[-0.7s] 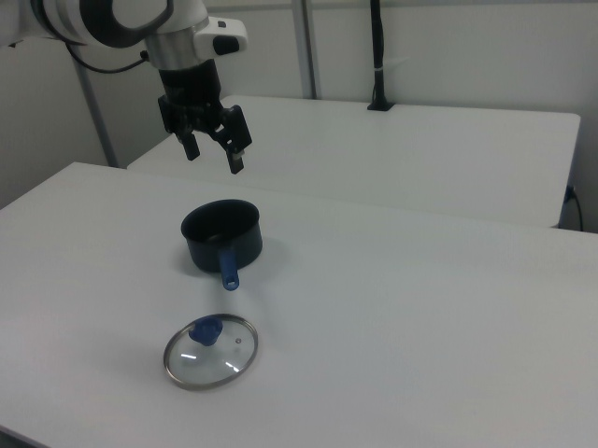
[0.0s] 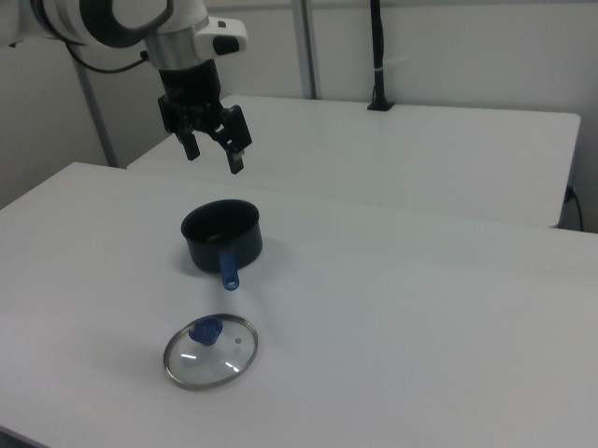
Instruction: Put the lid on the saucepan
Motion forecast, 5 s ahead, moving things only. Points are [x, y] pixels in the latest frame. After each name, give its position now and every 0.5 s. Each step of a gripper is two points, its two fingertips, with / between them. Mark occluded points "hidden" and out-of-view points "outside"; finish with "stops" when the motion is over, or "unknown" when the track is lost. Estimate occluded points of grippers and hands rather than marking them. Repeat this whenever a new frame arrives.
glass lid with blue knob: [211, 351] [211, 351] [211, 351] [209, 350] [207, 350] [204, 349] [203, 312] [203, 263] [203, 215] [208, 207] [214, 210]
gripper: [237, 171]/[197, 159] [256, 193]/[208, 194] [256, 290]/[208, 287] [232, 329]/[185, 326] [220, 331]/[176, 327] [217, 336]/[188, 333] [205, 278]/[175, 276] [201, 203]/[172, 200] [208, 198]/[188, 190] [219, 189]/[207, 176] [217, 206]/[207, 192]

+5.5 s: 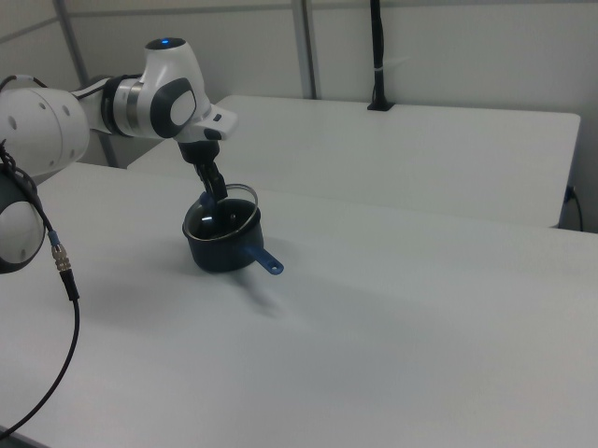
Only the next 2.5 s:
gripper: [222, 209]/[213, 195] [223, 212]/[214, 198] [225, 215]/[211, 194] [220, 203]/[207, 182] [207, 161]/[189, 142] [215, 170]/[175, 157]

